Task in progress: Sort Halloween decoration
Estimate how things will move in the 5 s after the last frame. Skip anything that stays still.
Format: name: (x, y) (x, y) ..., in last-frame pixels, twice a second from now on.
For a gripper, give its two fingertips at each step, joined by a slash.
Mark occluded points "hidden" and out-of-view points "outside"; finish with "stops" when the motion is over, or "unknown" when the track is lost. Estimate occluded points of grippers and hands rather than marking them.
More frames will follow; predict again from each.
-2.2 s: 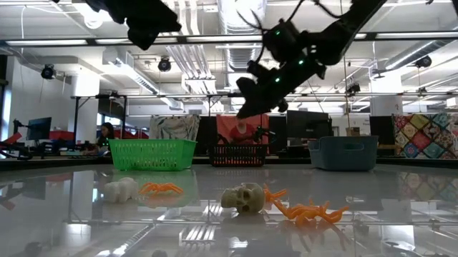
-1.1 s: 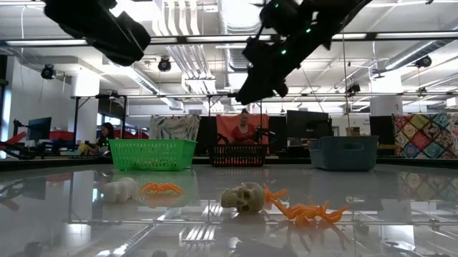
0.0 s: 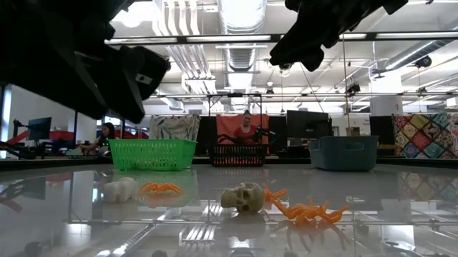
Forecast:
white plastic fangs: (121, 190) (121, 190) (125, 189) (132, 186) (146, 150) (171, 81) (194, 72) (199, 70) stops
robot's left gripper: (136, 118)/(106, 115) (138, 164)/(106, 169) (138, 184)/(108, 191) (130, 185)/(120, 187) (131, 154)/(130, 154) (168, 67)/(168, 67) (183, 69)/(183, 69) (187, 71)/(187, 71) (190, 68)/(190, 68) stops
robot's right gripper: (272, 56)/(272, 62) (272, 56)/(272, 62) (273, 57)/(272, 62) (272, 57)/(272, 62) (276, 45)/(274, 50) (265, 36)/(261, 39) (224, 48)/(218, 58) (209, 70)/(211, 76) (209, 72)/(210, 76) stops

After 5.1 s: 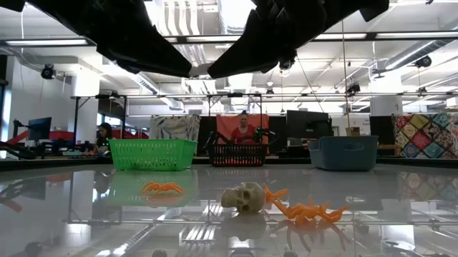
robot's left gripper: (190, 72)/(188, 68) (180, 88)/(178, 85) (179, 89)/(177, 87) (175, 94)/(170, 91) (154, 102)/(142, 96) (153, 137)/(134, 133) (165, 169)/(155, 179) (165, 187)/(165, 198) (165, 189)/(165, 195) (169, 181)/(168, 187) (170, 160)/(169, 164)
robot's right gripper: (212, 74)/(212, 75) (290, 115)/(290, 115) (329, 131)/(331, 130) (325, 132)/(332, 129) (315, 114)/(321, 113) (314, 85)/(320, 85) (315, 75)/(320, 75) stops

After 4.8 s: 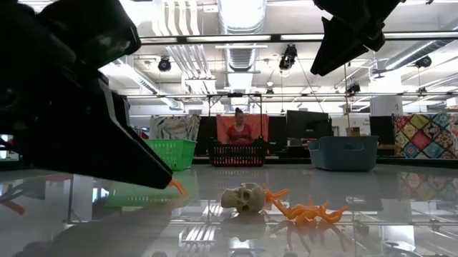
robot's left gripper: (170, 174)/(169, 179) (168, 160)/(168, 164) (177, 158)/(178, 161) (174, 182)/(176, 193) (174, 187)/(174, 188) (174, 157)/(174, 157) (205, 59)/(206, 60) (222, 83)/(222, 83) (227, 114)/(227, 114) (234, 135)/(235, 135) (237, 125)/(240, 125)

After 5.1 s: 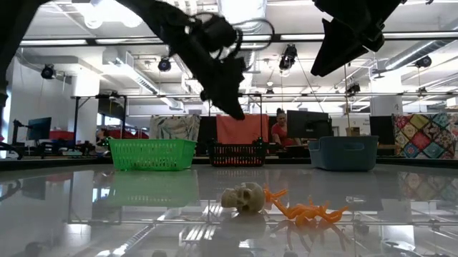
robot's left gripper: (239, 118)/(241, 118) (232, 64)/(233, 61) (210, 54)/(211, 49) (190, 44)/(187, 37) (188, 33)/(186, 25) (171, 27)/(171, 20) (154, 11)/(152, 1) (147, 8)/outside (147, 9)/outside stops
robot's right gripper: (315, 73)/(320, 74) (304, 75)/(308, 78) (291, 55)/(292, 62) (300, 26)/(297, 40) (283, 16)/(280, 35) (264, 14)/(259, 38) (258, 76)/(252, 90) (247, 125)/(238, 128) (247, 134)/(237, 134) (251, 212)/(241, 196) (249, 207)/(244, 201)

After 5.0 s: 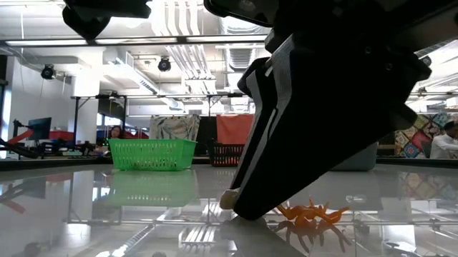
small beige skull: (242, 198) (217, 166) (158, 116) hidden hidden hidden hidden hidden hidden hidden hidden
robot's left gripper: (149, 11)/(147, 1) (150, 7)/outside outside outside outside (132, 7)/(132, 5) (133, 27)/(131, 23) (138, 26)/(130, 18) (168, 54)/(160, 47) (218, 62)/(211, 57) (270, 82)/(265, 77)
robot's right gripper: (249, 207)/(244, 201) (223, 175)/(221, 172) (161, 116)/(163, 116) (167, 109)/(170, 110) (172, 115)/(178, 118) (174, 99)/(182, 107) (201, 48)/(205, 59) outside/(234, 12) outside outside/(308, 4) outside/(321, 10)

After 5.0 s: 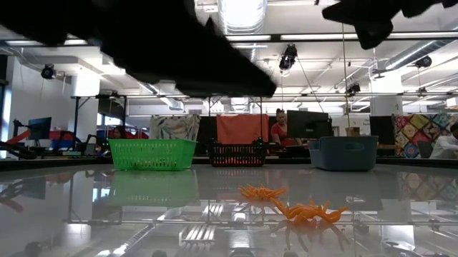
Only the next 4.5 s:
orange toy spider: (263, 193) (263, 193) (263, 193) (268, 188) (271, 192) stops
robot's left gripper: (270, 82)/(265, 77) (273, 93)/(269, 90) (274, 159)/(268, 166) (271, 180)/(265, 191) (269, 185)/(266, 189) (271, 163)/(269, 166) (269, 152)/(268, 153) (238, 162)/(237, 162) (234, 170)/(234, 170) (251, 179)/(251, 179)
robot's right gripper: outside/(321, 10) outside/(332, 9) outside/(333, 8) outside/(332, 9) outside/(333, 9) outside/(332, 9) outside/(332, 9) (335, 48)/(336, 61) (331, 95)/(335, 105) (310, 130)/(326, 152)

